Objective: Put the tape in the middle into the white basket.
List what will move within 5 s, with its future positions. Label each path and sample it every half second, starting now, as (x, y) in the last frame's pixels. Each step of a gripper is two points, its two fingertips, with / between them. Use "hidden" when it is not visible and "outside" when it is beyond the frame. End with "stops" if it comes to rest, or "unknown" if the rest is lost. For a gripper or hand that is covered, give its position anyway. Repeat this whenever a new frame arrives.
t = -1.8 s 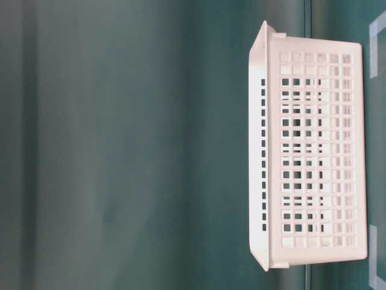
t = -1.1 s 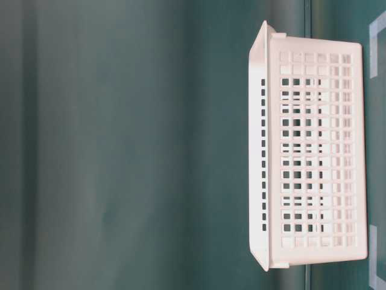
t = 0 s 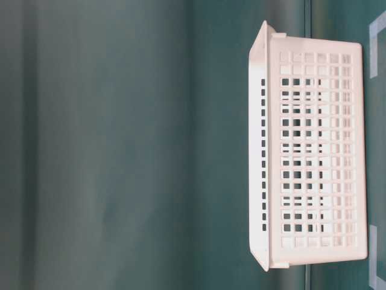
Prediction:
black robot gripper: outside (203, 17)/(210, 0) (239, 54)/(252, 31) (276, 78)/(298, 60) (310, 93)/(340, 78) (341, 102)/(377, 87) (365, 115)/(385, 104) (382, 125)/(385, 116) (385, 130)/(385, 123) (385, 134)/(385, 127) (385, 138)/(385, 133)

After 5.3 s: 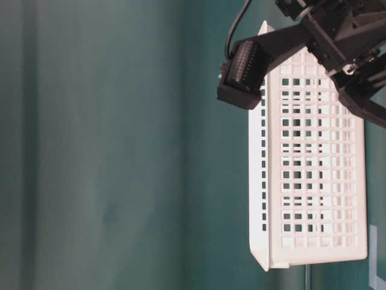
teal tape roll: hidden hidden hidden (355, 144) (286, 135) (243, 126) (234, 121) (232, 112) (229, 103) (256, 98) (328, 98)
black robot gripper: (385, 142)/(385, 140) (385, 144)/(385, 143) (382, 148)/(385, 148) (352, 145)/(371, 146) (280, 136)/(296, 137) (240, 127)/(249, 128) (233, 123)/(239, 125) (231, 116)/(236, 118) (230, 110)/(233, 112) (228, 105)/(231, 107) (226, 104)/(228, 107)

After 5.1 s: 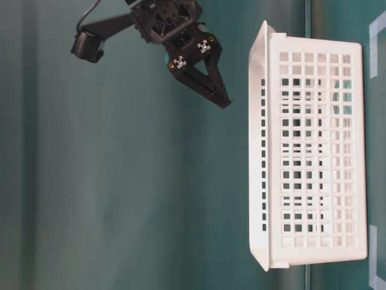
black robot gripper: (226, 104)/(227, 107) (220, 103)/(223, 106) (235, 95)/(249, 84) (239, 82)/(257, 60) (222, 42)/(233, 12) outside outside outside outside outside outside

